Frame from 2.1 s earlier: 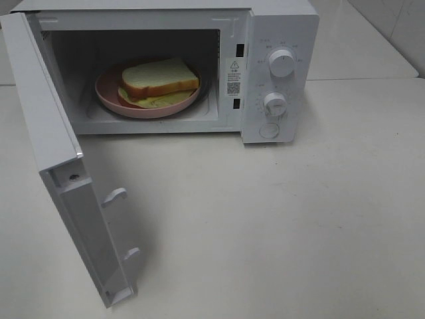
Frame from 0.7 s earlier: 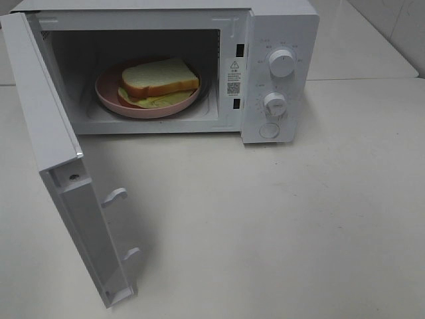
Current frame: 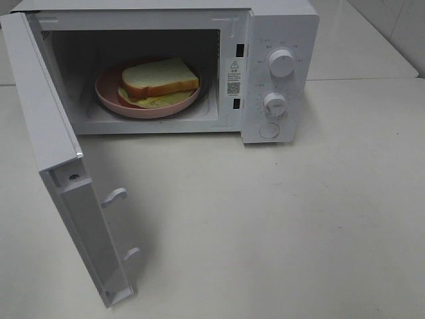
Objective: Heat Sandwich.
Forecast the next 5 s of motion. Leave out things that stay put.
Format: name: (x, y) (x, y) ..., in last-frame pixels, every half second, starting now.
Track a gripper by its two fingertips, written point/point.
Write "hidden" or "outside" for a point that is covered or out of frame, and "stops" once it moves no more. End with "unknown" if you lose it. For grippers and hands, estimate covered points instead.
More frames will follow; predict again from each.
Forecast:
white microwave door: (64, 148) (64, 148) (64, 148) (64, 148) (64, 148) (64, 148) (64, 148) (83, 139) (110, 127) (134, 94) (137, 85)
left gripper: outside outside outside outside outside outside outside outside (52, 81)/(56, 84) (101, 66)/(106, 69) (148, 56)/(153, 59)

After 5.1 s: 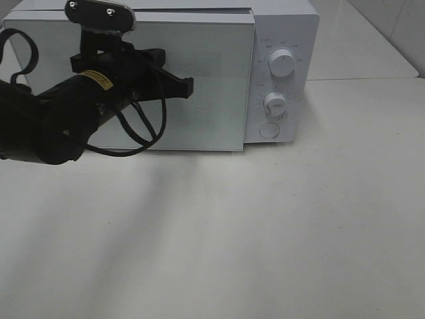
left gripper: (157, 54)/(163, 57) (176, 59)/(182, 61) (195, 63)/(201, 65) (191, 62)/(197, 64) (180, 92)/(185, 94) (196, 161)/(200, 165) (122, 170)/(124, 175) outside outside outside outside

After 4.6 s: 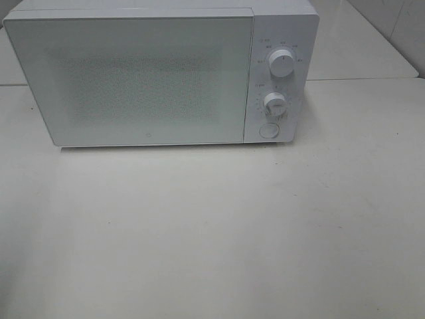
right gripper: outside outside outside outside outside outside outside outside (400, 78)/(404, 72) (385, 75)/(396, 69) (361, 70)/(384, 65)

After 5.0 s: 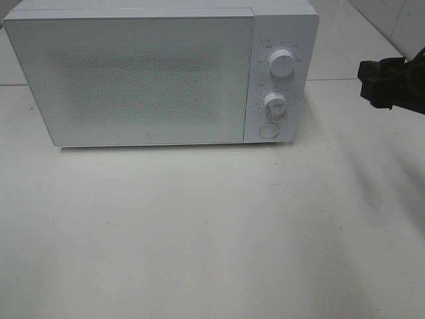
right gripper: (361, 70)/(384, 65) (319, 89)/(369, 84) (296, 113)/(341, 110) (275, 111)/(318, 111) (258, 109)/(299, 109) (253, 108)/(294, 108) (251, 108)/(292, 108) (258, 106)/(288, 106) (263, 105)/(286, 105) (265, 103)/(285, 107) (266, 98)/(284, 111)

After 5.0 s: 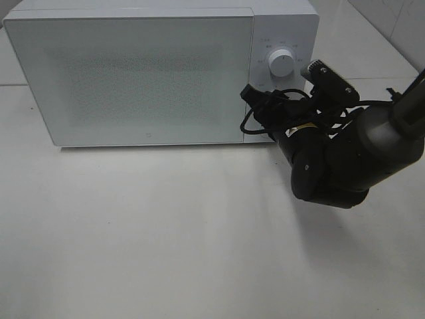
right gripper: (266, 98)/(284, 111) (272, 95)/(279, 115) (275, 94)/(274, 115) (277, 94)/(272, 116) (277, 92)/(271, 120) (278, 88)/(268, 132) (277, 88)/(268, 140) (274, 94)/(272, 142) (269, 129)/(280, 158) (276, 172)/(299, 179) (333, 208)/(354, 210)

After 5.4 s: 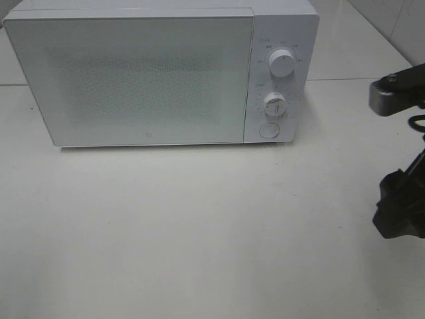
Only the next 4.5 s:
right gripper: (380, 226)/(389, 232) outside outside outside outside outside outside outside (379, 69)/(384, 62) (344, 102)/(349, 96)

